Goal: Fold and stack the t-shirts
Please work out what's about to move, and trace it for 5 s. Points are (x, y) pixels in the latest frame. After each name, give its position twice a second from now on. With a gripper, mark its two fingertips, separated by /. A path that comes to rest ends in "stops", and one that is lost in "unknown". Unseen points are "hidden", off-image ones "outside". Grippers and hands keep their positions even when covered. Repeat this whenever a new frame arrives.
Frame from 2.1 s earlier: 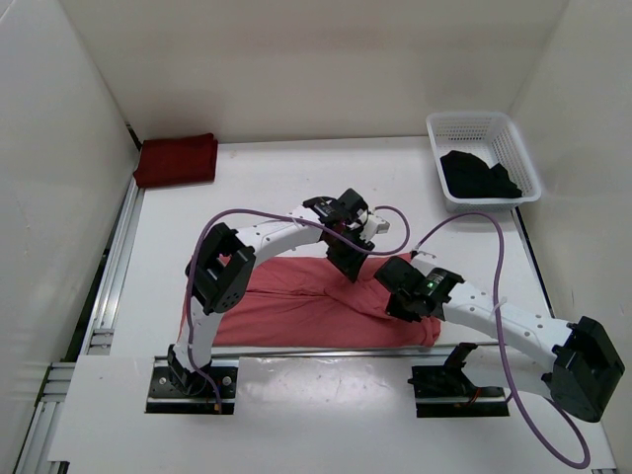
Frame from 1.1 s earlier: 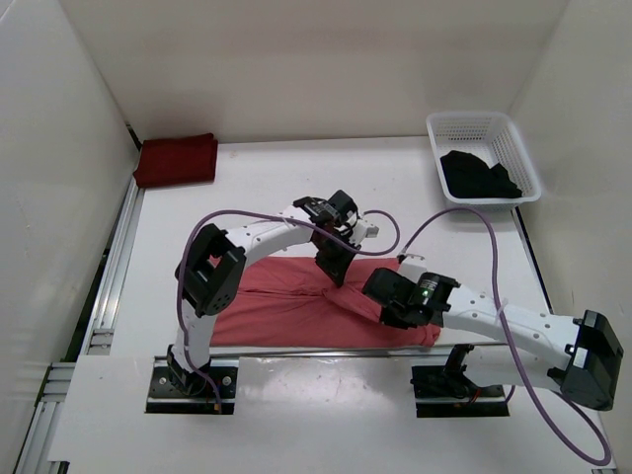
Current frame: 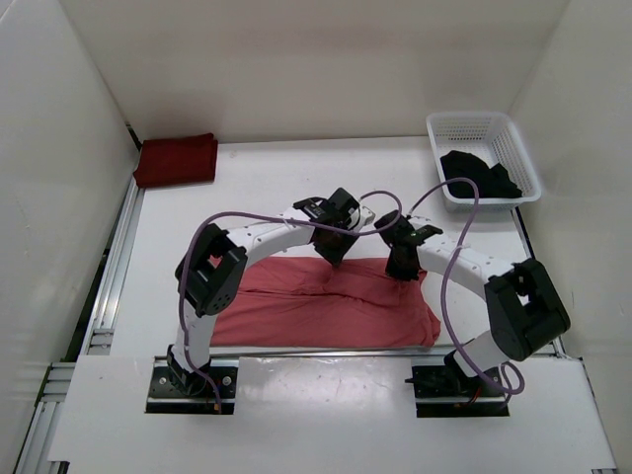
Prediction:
salmon-red t-shirt: (308, 302) (308, 302) (308, 302) (308, 302) (308, 302) (308, 302) (306, 301) (307, 290) (292, 253) (297, 247) (297, 247)
robot's left gripper: (333, 261)/(338, 265) (326, 256)/(339, 267) (298, 245)/(314, 258) (236, 250)/(256, 259) (173, 261)/(197, 261) (168, 267)/(191, 266) (177, 267)/(200, 266) (171, 270)/(195, 268) (170, 273)/(194, 270) (176, 276)/(200, 274) (157, 277)/(183, 272)
robot's right gripper: (399, 277)/(400, 277) (391, 262)/(413, 269) (383, 283)/(383, 283) (382, 291)/(382, 291) (398, 302)/(427, 317) (413, 320)/(440, 338) (420, 319)/(425, 322) (422, 290)/(425, 291) (380, 189)/(382, 190) (369, 159)/(394, 172) (322, 278)/(350, 289)

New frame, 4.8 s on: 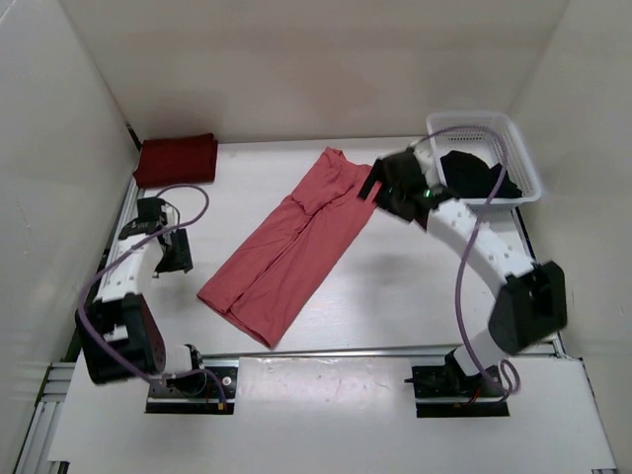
salmon-red t-shirt: (297, 247) (297, 247) (300, 248) (315, 253) (324, 257) (324, 257) (324, 257) (332, 238) (335, 234) stops
robot's left gripper: (160, 275)/(185, 270) (158, 279)/(184, 274) (161, 282)/(186, 276) (167, 277)/(193, 273) (188, 272)/(213, 273) (196, 271)/(222, 275) (199, 272)/(224, 276) (199, 263)/(223, 267) (239, 264)/(262, 274) (261, 281)/(281, 294) (277, 298)/(293, 311)
robot's right gripper: (361, 197)/(391, 211) (285, 316)/(308, 329) (269, 324)/(272, 327) (332, 338)/(332, 338) (346, 262)/(375, 276) (378, 178)/(399, 189) (369, 175)/(382, 185) (366, 160)/(367, 161) (356, 150)/(369, 171) (366, 241)/(393, 254) (377, 303)/(397, 310)

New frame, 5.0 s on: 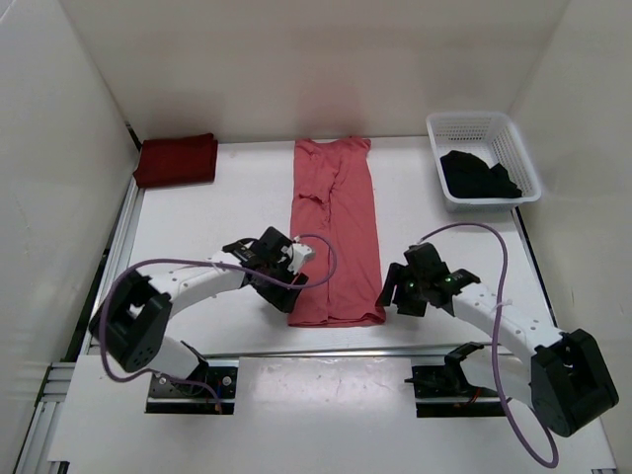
salmon-red t-shirt: (335, 234) (335, 234) (336, 235) (334, 217) (333, 204) (333, 199) stops
robot's left gripper: (277, 298)/(293, 311) (287, 304)/(300, 314) (302, 318)/(303, 319) (305, 286)/(305, 286) (293, 221)/(293, 221) (295, 212)/(295, 212) (280, 208)/(297, 213) (246, 196)/(269, 201) (238, 210)/(261, 214) (236, 211)/(259, 215) (251, 216)/(274, 221)
robot's right gripper: (377, 303)/(397, 310) (373, 310)/(389, 315) (378, 317)/(380, 318) (370, 268)/(370, 268) (370, 214)/(370, 214) (366, 205)/(366, 205) (364, 190)/(377, 196) (340, 215)/(340, 215) (329, 224)/(329, 224) (333, 208)/(333, 208) (336, 188)/(336, 188)

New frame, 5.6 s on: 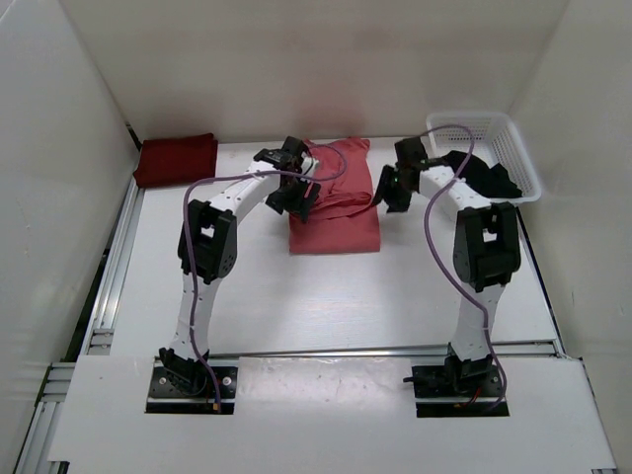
salmon-red t-shirt: (333, 198) (333, 198) (333, 198) (330, 238) (328, 281) stops
robot's left gripper: (284, 214)/(305, 222) (282, 243)/(301, 248) (294, 246)/(294, 246) (268, 315)/(268, 315) (247, 309)/(262, 327) (268, 286)/(284, 304) (280, 286)/(295, 303) (283, 299)/(283, 299) (280, 278)/(282, 280) (265, 251)/(283, 263) (285, 270)/(299, 284)
robot's right gripper: (373, 206)/(387, 211) (369, 241)/(381, 247) (371, 248)/(371, 248) (371, 312)/(371, 312) (373, 330)/(391, 330) (369, 297)/(391, 294) (363, 290)/(380, 289) (369, 288)/(369, 288) (367, 274)/(367, 274) (367, 252)/(376, 254) (374, 277)/(380, 280)

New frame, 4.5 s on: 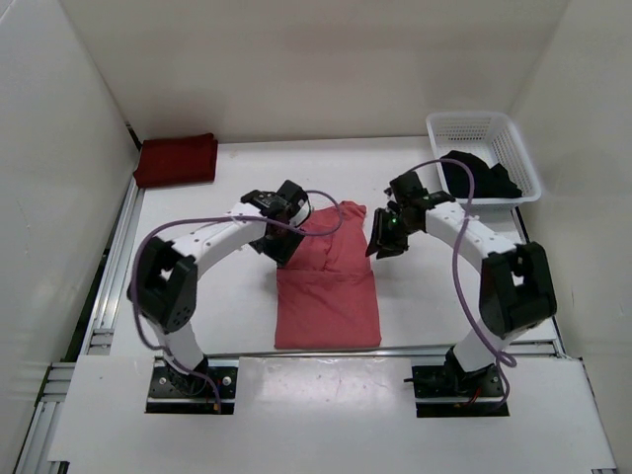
robot's left gripper: (263, 253)/(281, 265) (285, 271)/(299, 285) (272, 265)/(289, 278) (269, 273)/(282, 279) (276, 276)/(276, 276) (273, 266)/(289, 272) (282, 282)/(287, 283) (283, 282)/(283, 283) (264, 285)/(284, 297) (274, 324)/(289, 341) (285, 337)/(293, 345)
robot's right gripper: (367, 254)/(376, 256) (375, 278)/(381, 280) (363, 271)/(375, 274) (369, 277)/(370, 277) (366, 270)/(375, 272) (366, 264)/(380, 267) (370, 280)/(382, 282) (374, 283)/(374, 283) (371, 295)/(390, 299) (376, 329)/(389, 333) (374, 329)/(386, 333)

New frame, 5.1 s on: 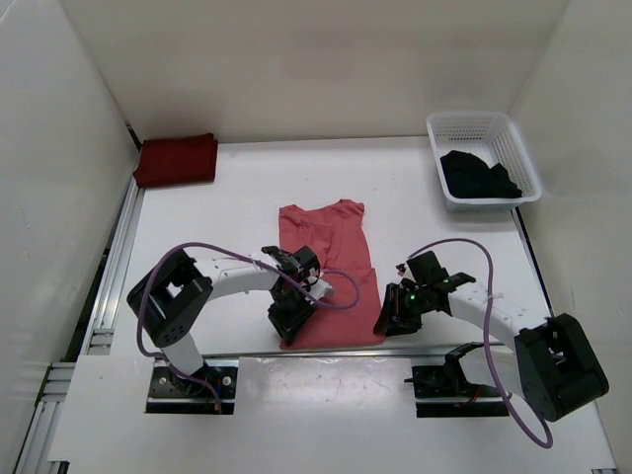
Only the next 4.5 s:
salmon-red t-shirt: (329, 276) (325, 264) (322, 251) (319, 238) (319, 231) (320, 223) (321, 220) (319, 220) (317, 225) (313, 239)
robot's left gripper: (287, 340)/(291, 344) (289, 341)/(289, 341) (285, 319)/(285, 319) (278, 239)/(278, 239) (280, 210)/(280, 210) (289, 194)/(289, 194) (259, 181)/(284, 185) (270, 218)/(293, 222) (281, 227)/(281, 227) (276, 252)/(277, 253)
robot's right gripper: (374, 329)/(385, 333) (378, 334)/(380, 335) (371, 303)/(371, 303) (360, 233)/(360, 233) (364, 213)/(364, 213) (365, 205)/(365, 205) (371, 189)/(386, 199) (349, 243)/(367, 251) (345, 253)/(351, 257) (340, 258)/(353, 268)

